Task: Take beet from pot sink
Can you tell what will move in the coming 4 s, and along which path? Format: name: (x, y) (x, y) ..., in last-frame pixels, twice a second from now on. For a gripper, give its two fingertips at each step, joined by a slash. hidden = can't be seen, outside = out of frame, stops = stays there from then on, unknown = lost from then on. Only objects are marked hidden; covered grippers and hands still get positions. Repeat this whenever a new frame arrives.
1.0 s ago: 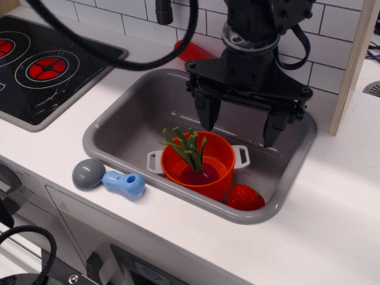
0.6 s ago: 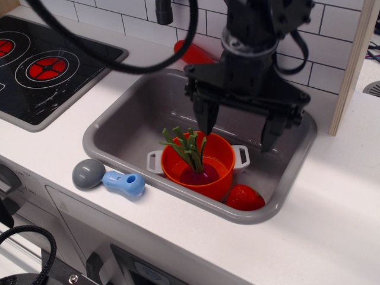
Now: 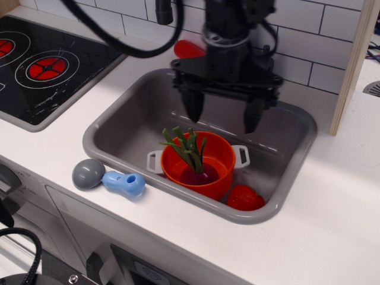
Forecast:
purple toy beet with green leaves: (194, 163) (194, 163) (195, 164) (202, 144) (208, 124) (197, 102) (185, 105) (197, 116) (202, 129)
black robot gripper: (195, 121)/(249, 132) (170, 137)/(218, 149) (176, 150)/(204, 157) (188, 125)/(209, 129) (199, 101)/(214, 102) (189, 81)/(202, 82) (179, 87)/(192, 88) (186, 93)/(208, 94) (182, 94)/(218, 94)

